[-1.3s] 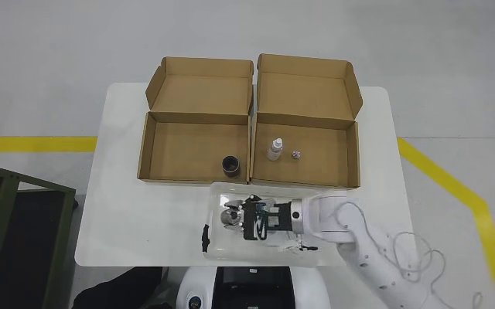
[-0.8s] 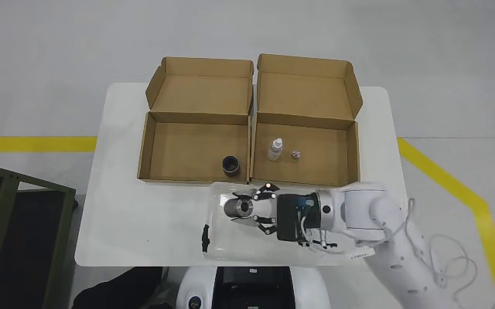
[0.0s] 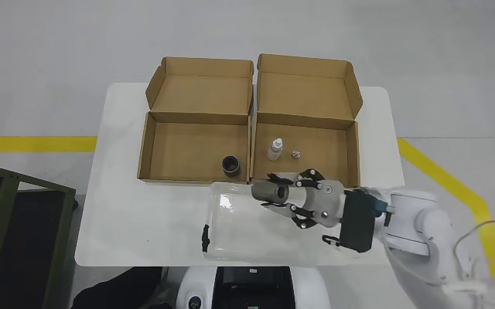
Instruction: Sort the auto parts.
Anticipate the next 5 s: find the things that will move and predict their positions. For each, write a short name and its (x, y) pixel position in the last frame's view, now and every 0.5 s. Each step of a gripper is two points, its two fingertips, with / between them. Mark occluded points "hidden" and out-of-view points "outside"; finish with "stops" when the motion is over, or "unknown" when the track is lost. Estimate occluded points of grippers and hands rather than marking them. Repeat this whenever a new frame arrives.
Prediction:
silver metal cylindrical part: (269, 192) (252, 187) (235, 181) (221, 175) (215, 171) (210, 168) (206, 164) (207, 163) (207, 162) hidden (207, 162)
robot's right gripper: (263, 200)/(268, 176) (259, 196)/(264, 174) (231, 189)/(235, 170) (210, 179)/(215, 163) (202, 168)/(209, 154) (198, 163)/(204, 151) (197, 163)/(204, 152) (198, 164)/(204, 153) (192, 168)/(203, 148) (186, 173)/(205, 129) (230, 168)/(262, 117)

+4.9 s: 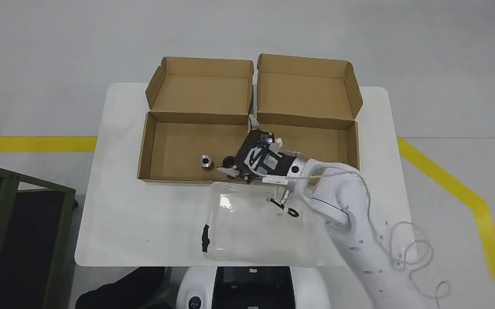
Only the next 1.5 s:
robot's right gripper: (218, 171)/(248, 119) (273, 170)/(311, 125) (296, 194)/(336, 152) (332, 205)/(382, 170)

